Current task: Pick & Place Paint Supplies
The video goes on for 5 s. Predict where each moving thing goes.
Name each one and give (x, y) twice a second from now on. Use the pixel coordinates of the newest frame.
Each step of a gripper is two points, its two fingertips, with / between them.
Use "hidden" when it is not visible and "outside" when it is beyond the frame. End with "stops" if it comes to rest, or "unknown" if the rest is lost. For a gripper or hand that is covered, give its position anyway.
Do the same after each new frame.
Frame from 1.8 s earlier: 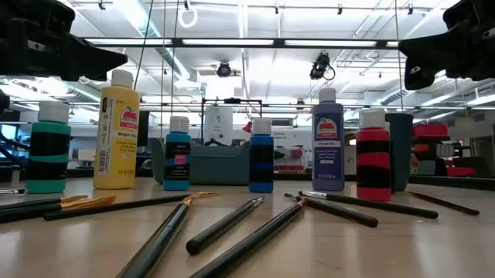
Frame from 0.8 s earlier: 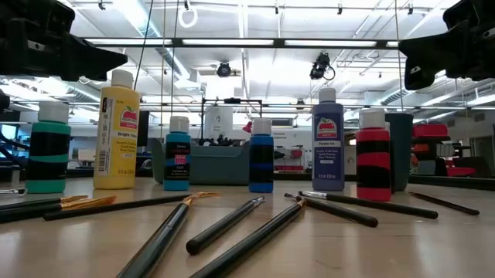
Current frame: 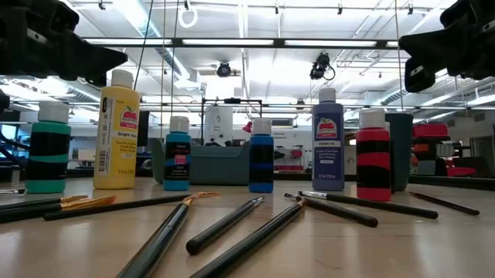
large yellow paint bottle: (118, 131) (118, 131) (118, 131) (118, 131) (118, 131) (118, 131) (118, 131) (119, 131) (127, 124) (147, 105) (166, 86)
robot's left gripper: (126, 60)/(125, 59) (126, 50)/(124, 48) (125, 21)/(115, 6) (133, 12)/outside (154, 5)/outside (155, 38)/(142, 22) (154, 83)/(139, 70) (147, 96)/(134, 87) (146, 94)/(139, 88) (164, 56)/(159, 49) (177, 54)/(178, 50)
robot's right gripper: (400, 41)/(399, 42) (402, 10)/(401, 11) outside outside outside outside outside stops

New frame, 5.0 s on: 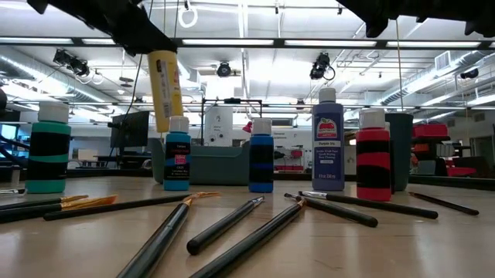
large yellow paint bottle: (166, 86) (177, 124) (177, 137) (175, 142) stops
robot's left gripper: (177, 54)/(178, 50) (188, 92)/(192, 91) (187, 107)/(193, 106) (184, 115)/(190, 113) (186, 118)/(193, 117) (187, 113)/(196, 113) (188, 70)/(195, 65) (183, 35)/(179, 20) (184, 26)/(178, 9) stops
robot's right gripper: outside outside/(331, 1) outside/(331, 1) outside/(331, 1) outside/(331, 0) outside/(331, 0) outside/(330, 2) outside/(330, 6) (328, 27)/(326, 39) (311, 78)/(312, 89) (310, 99)/(311, 105)

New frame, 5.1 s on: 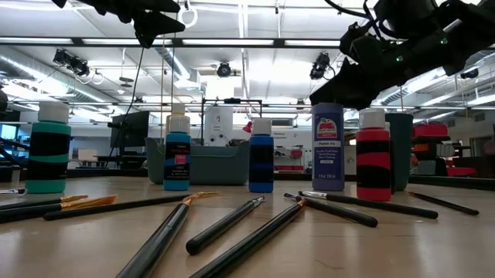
large purple paint bottle: (328, 141) (318, 127) (292, 73) (253, 90) (222, 107) (217, 122) (213, 138) (212, 144) stops
robot's left gripper: (184, 28)/(179, 11) (184, 28)/(179, 10) (184, 28)/(179, 10) (183, 23)/(178, 5) (183, 23)/(178, 5) (183, 23)/(178, 5) (183, 23)/(178, 5) (183, 23)/(178, 5) (183, 24)/(178, 6) (175, 13)/outside outside
robot's right gripper: (310, 101)/(312, 106) (304, 85)/(306, 90) (281, 32)/(283, 38) (242, 40)/(246, 44) (204, 71)/(209, 74) (191, 100)/(196, 102) (196, 108)/(202, 110) (197, 111)/(204, 113) (196, 97)/(206, 100) (205, 67)/(212, 72) (207, 56)/(212, 61)

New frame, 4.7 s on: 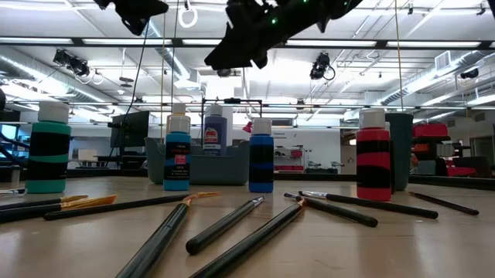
large teal paint bottle: hidden hidden hidden hidden hidden hidden hidden hidden (0, 56) (48, 32) (104, 44)
robot's left gripper: (167, 9)/outside outside outside outside outside outside outside outside outside outside outside
robot's right gripper: (206, 61)/(212, 66) (206, 54)/(211, 59) (205, 52)/(210, 58) (204, 52)/(209, 57) (202, 46)/(207, 52) (202, 46)/(207, 52) (201, 46)/(207, 52) (201, 46)/(207, 52) (200, 42)/(205, 49) (199, 40)/(204, 45) (222, 36)/(227, 39)

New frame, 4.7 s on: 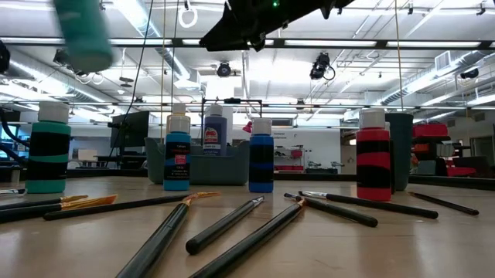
large teal paint bottle: (80, 17) (119, 62) (158, 107) (173, 135) (172, 141) stops
small dark blue paint bottle with black tape: (261, 156) (261, 156) (261, 156) (261, 156) (261, 156) (261, 156) (261, 156) (261, 156) (261, 156) (260, 156) (252, 134)
robot's left gripper: outside (159, 8)/(161, 1) (183, 70)/(188, 66) (183, 107)/(191, 105) (183, 110)/(191, 109) (179, 103)/(192, 102) (178, 71)/(189, 66) stops
robot's right gripper: (202, 45)/(208, 48) (233, 31)/(238, 35) (235, 34)/(240, 39) (236, 37)/(241, 41) (237, 38)/(241, 42) (238, 39)/(242, 44) (253, 51)/(251, 60) (255, 89)/(252, 97) (256, 120)/(255, 125) (257, 129)/(256, 133) (252, 111)/(251, 116)

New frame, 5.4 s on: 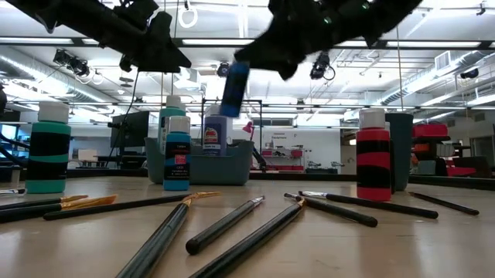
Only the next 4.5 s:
small dark blue paint bottle with black tape: (235, 84) (236, 94) (237, 116) (237, 140) (237, 153) (234, 157) stops
robot's left gripper: (180, 69)/(190, 64) (183, 61)/(194, 56) (184, 60)/(194, 54) (184, 60)/(194, 54) (184, 60)/(194, 54) (184, 60)/(194, 54) (184, 60)/(194, 54) (193, 56)/(199, 48) (198, 51)/(197, 36) (198, 88)/(196, 75)
robot's right gripper: (235, 56)/(236, 62) (235, 74)/(238, 77) (235, 115)/(238, 116) (234, 130)/(238, 132) (237, 134)/(241, 136) (237, 134)/(241, 136) (235, 133)/(241, 136) (235, 99)/(239, 104) (245, 82)/(244, 91) (248, 79)/(245, 88)

